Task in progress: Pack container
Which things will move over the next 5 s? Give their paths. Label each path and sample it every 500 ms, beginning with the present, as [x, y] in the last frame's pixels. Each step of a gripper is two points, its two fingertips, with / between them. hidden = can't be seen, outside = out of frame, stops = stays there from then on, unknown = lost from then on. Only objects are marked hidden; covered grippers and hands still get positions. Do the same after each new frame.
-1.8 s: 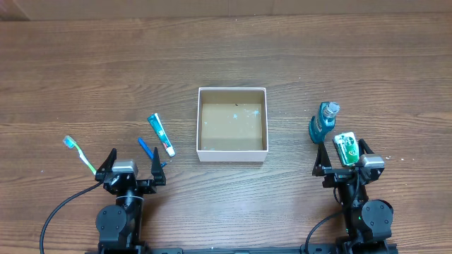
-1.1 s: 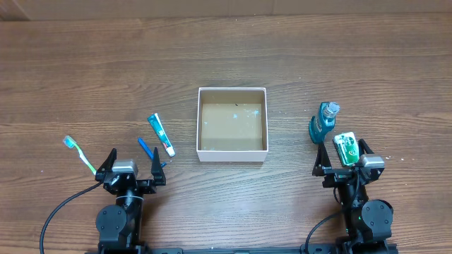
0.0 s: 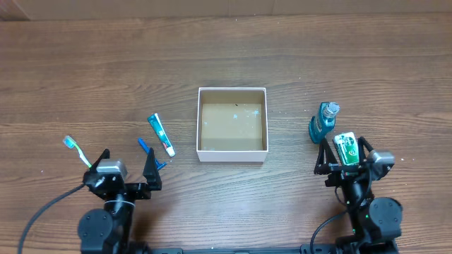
blue mouthwash bottle: [323, 123] [323, 123] [323, 123] [323, 123] [323, 123] [285, 103] [232, 105] [218, 106] stops
robot's left gripper: [110, 150]/[151, 149] [105, 135]/[148, 130] stops
robot's right gripper: [323, 138]/[358, 138] [308, 96]/[345, 100] [318, 107]/[355, 112] [313, 115]/[338, 117] [319, 115]/[332, 116] [307, 88]/[321, 88] [223, 101]/[236, 100] [214, 99]/[226, 98] [206, 96]/[227, 91] [369, 74]/[407, 94] [353, 122]/[389, 141]

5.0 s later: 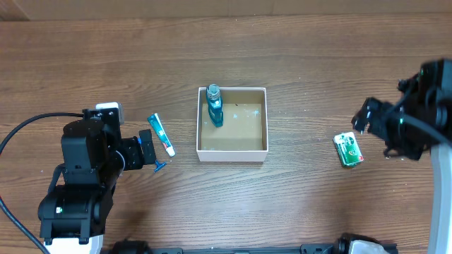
green soap packet: [347, 149] [347, 149] [347, 149] [347, 149] [347, 148] [347, 146] [327, 123] [250, 104] [246, 117] stops
robot's left gripper: [108, 137]/[149, 132] [109, 137]/[150, 132] [109, 137]/[150, 132] [109, 137]/[150, 132] [109, 137]/[150, 132] [109, 137]/[150, 132] [109, 137]/[150, 132] [109, 137]/[150, 132] [109, 137]/[150, 132] [109, 137]/[150, 132] [124, 142]/[160, 130]
robot's right gripper: [353, 122]/[389, 141] [334, 131]/[368, 141] [330, 145]/[362, 149] [329, 145]/[361, 150] [336, 151]/[356, 153] [338, 148]/[353, 151] [327, 105]/[344, 108] [243, 103]/[260, 102] [238, 115]/[258, 115] [245, 80]/[279, 80] [347, 86]/[385, 104]

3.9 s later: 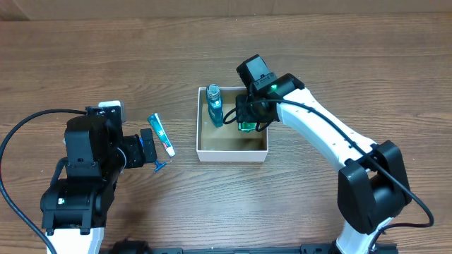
teal toothpaste tube: [161, 134] [161, 134] [161, 134] [161, 134] [161, 134] [161, 134] [163, 135] [155, 117] hidden [232, 143] [234, 144]
robot's left gripper: [109, 137]/[150, 132] [109, 137]/[150, 132] [119, 140]/[157, 130] [139, 145]/[170, 132] [154, 138]/[184, 128] [156, 144]/[182, 135] [162, 145]/[171, 142] [156, 123]/[157, 123] [218, 108]/[219, 109] [221, 124]/[231, 133] [152, 120]/[194, 124]
robot's right gripper: [240, 114]/[256, 114] [239, 102]/[265, 101] [345, 81]/[384, 98] [340, 93]/[376, 110] stops

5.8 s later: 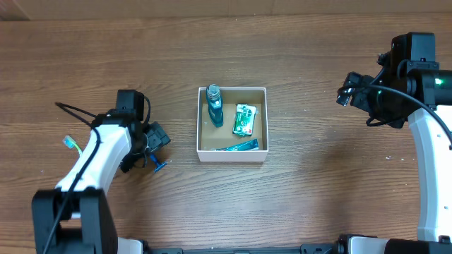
blue razor: [151, 155] [151, 155] [149, 134] hidden hidden [226, 133] stops
green and white toothbrush: [85, 159] [85, 159] [85, 159] [85, 159] [85, 159] [85, 159] [85, 159] [85, 159] [85, 159] [89, 157] [113, 128]
robot's left gripper: [133, 162]/[161, 142] [153, 162]/[158, 159] [152, 145]/[153, 145] [228, 120]/[229, 120] [216, 131]/[230, 142] [126, 117]/[168, 108] [67, 163]/[95, 134] [69, 174]/[95, 149] [81, 166]/[105, 147] [92, 157]/[93, 156] [105, 148]/[106, 147]

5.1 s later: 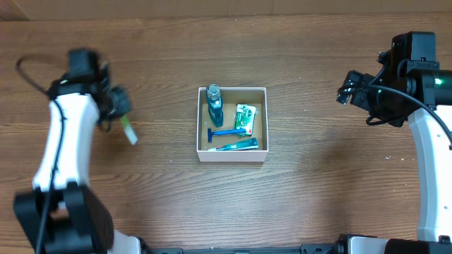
green and white toothbrush: [121, 118] [189, 98] [212, 114] [230, 127] stops
robot's left gripper: [121, 108]/[121, 108] [234, 102]/[234, 103] [222, 110]/[238, 124] [156, 80]/[199, 90] [97, 93]/[137, 78] [96, 155]/[140, 145] [102, 177]/[144, 167] stops
robot's right gripper: [340, 94]/[376, 111] [340, 94]/[376, 110] [340, 94]/[376, 111] [324, 72]/[363, 80] [304, 55]/[343, 58] [321, 106]/[359, 115] [331, 135]/[369, 146] [334, 147]/[371, 156] [323, 140]/[361, 137] [314, 145]/[351, 140] [314, 145]/[351, 140]

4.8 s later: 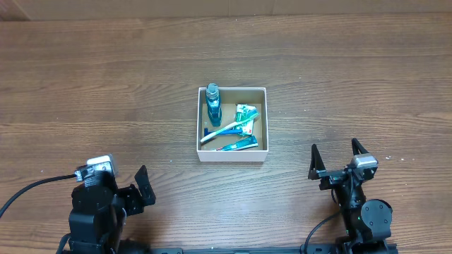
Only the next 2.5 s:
robot's left gripper: [103, 177]/[144, 168] [109, 172]/[148, 164] [120, 149]/[159, 150] stops

